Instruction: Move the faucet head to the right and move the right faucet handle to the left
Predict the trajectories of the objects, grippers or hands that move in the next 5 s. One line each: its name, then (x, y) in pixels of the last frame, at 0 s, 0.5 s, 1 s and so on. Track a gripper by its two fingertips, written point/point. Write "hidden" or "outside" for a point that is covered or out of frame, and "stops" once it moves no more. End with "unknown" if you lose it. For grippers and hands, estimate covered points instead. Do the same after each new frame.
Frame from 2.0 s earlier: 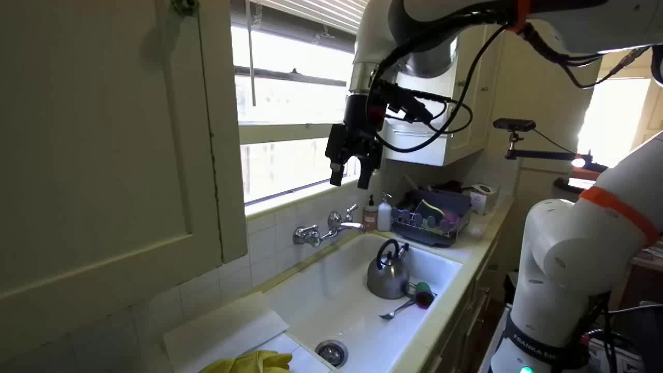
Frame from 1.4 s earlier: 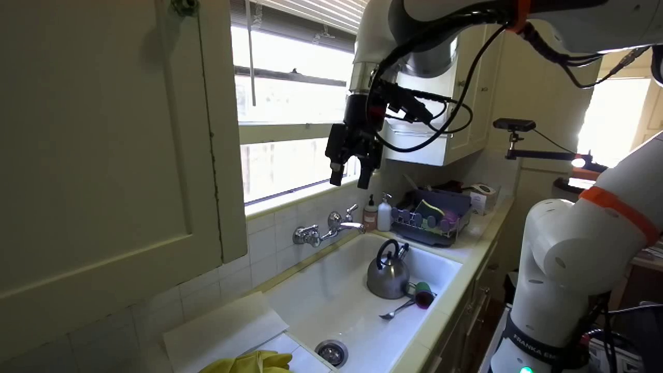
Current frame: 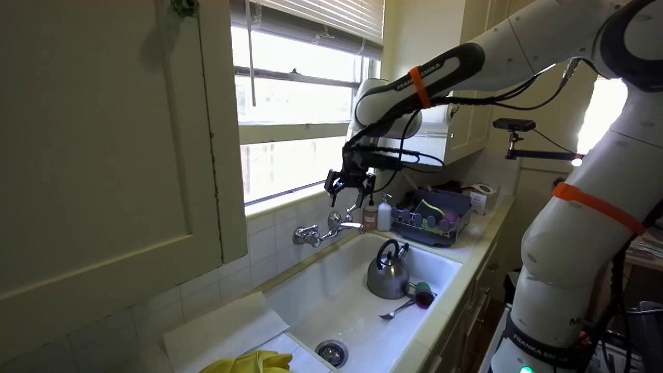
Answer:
gripper: (358, 206)/(333, 206) (369, 215)/(345, 216) (369, 216)/(346, 216) (370, 219)/(347, 219) (369, 221)/(347, 223) (364, 221)/(346, 225) (361, 224)/(345, 229) (364, 225)/(349, 231) (369, 225)/(354, 232) (372, 224)/(357, 230) (380, 222)/(365, 228)

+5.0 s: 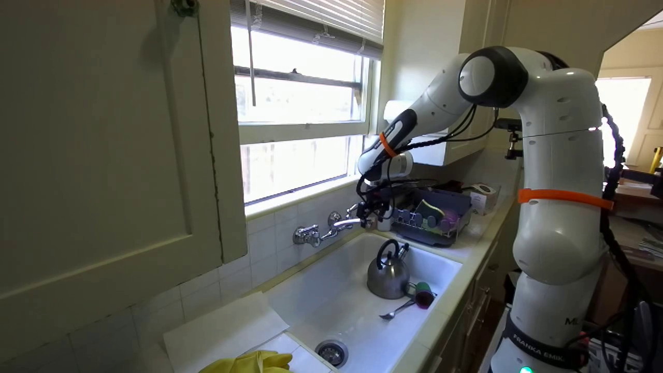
gripper: (380, 222)/(365, 228) (382, 222)/(367, 228) (388, 220)/(374, 226) (392, 206)/(373, 208) (386, 202)/(365, 201) (379, 205)/(359, 202) (370, 207)/(351, 201) (370, 212)/(351, 208) stops

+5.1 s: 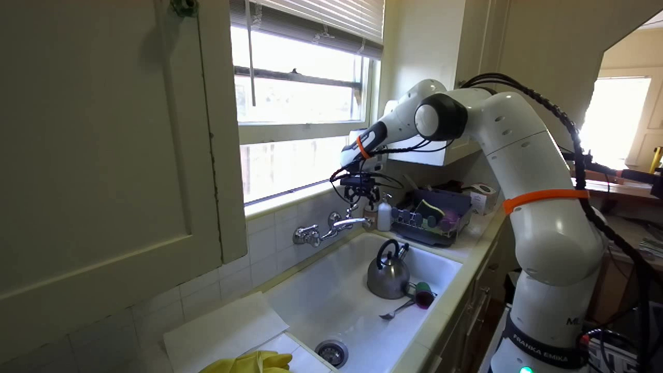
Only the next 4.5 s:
gripper: (373, 209)/(354, 207) (373, 211)/(354, 209) (375, 211)/(356, 209) (379, 211)/(360, 211) (380, 211)/(361, 211) (381, 210)/(362, 210) (385, 199)/(365, 197) (387, 191)/(366, 189) stops

